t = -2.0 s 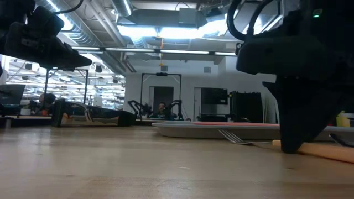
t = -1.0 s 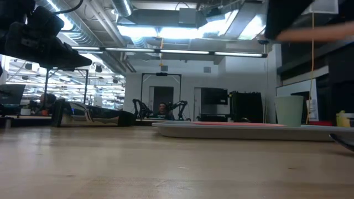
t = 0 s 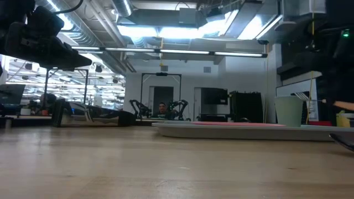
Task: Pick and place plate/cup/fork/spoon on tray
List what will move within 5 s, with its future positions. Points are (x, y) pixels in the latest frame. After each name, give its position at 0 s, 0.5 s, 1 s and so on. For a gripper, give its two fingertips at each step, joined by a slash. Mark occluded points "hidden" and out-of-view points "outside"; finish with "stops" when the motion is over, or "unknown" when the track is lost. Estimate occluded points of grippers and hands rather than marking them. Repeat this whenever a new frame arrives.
fork with wooden handle: (329, 102) (330, 106) (321, 114) (316, 123) (315, 125) (315, 125) (315, 125) (315, 126) (315, 126) (315, 127) hidden
robot's right gripper: (331, 107)/(336, 107) (328, 111)/(332, 111) (311, 120)/(315, 120) (303, 130)/(309, 129) (302, 132)/(308, 131) (301, 131)/(307, 130) (301, 131)/(307, 130) (302, 132)/(308, 131) (302, 131)/(308, 131) (302, 132)/(309, 131) (303, 132)/(316, 130)

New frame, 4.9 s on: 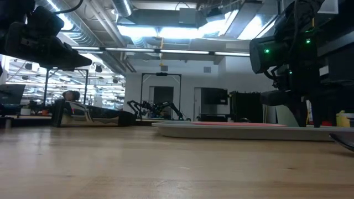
robot's right gripper: (302, 132)/(316, 130) (306, 133)/(320, 131) (311, 134)/(325, 131) (308, 129)/(322, 127) (277, 70)/(289, 74) (312, 62)/(330, 64) outside outside outside outside outside

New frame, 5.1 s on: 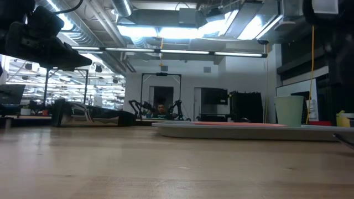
dark metal spoon: (346, 142) (347, 142) (339, 125) (329, 80) (329, 79) (337, 110) (328, 104) (327, 110) (325, 119) (322, 124) (322, 125)
robot's right gripper: outside outside outside outside (342, 74)/(342, 74) (345, 121)/(345, 121) (326, 107)/(326, 107) (324, 113)/(324, 113) (323, 123)/(323, 123) (322, 129)/(322, 129) (319, 130)/(322, 129)

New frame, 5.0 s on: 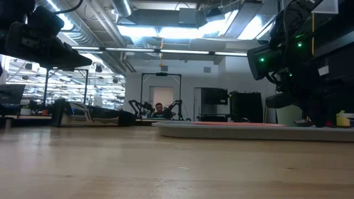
robot's right gripper: (319, 130)/(322, 129) (319, 130)/(322, 129) (319, 130)/(322, 129) (318, 130)/(322, 129) (320, 136)/(323, 135) (320, 137)/(323, 136) (319, 137)/(326, 135) (301, 105)/(308, 103) (265, 62)/(268, 67) (276, 46)/(271, 55) (327, 57)/(313, 63)

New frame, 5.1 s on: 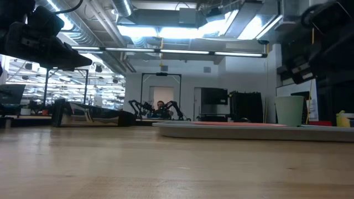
robot's left gripper: (90, 62)/(90, 62) (90, 62)/(90, 62) (90, 62)/(90, 62) (90, 62)/(90, 62) (90, 62)/(90, 62) (90, 62)/(90, 62) (85, 47)/(85, 47) (88, 48)/(88, 48) stops
robot's right gripper: (329, 58)/(315, 64) (328, 48)/(315, 53) (321, 28)/(309, 33) (316, 30)/(306, 34) (314, 33)/(304, 37) stops

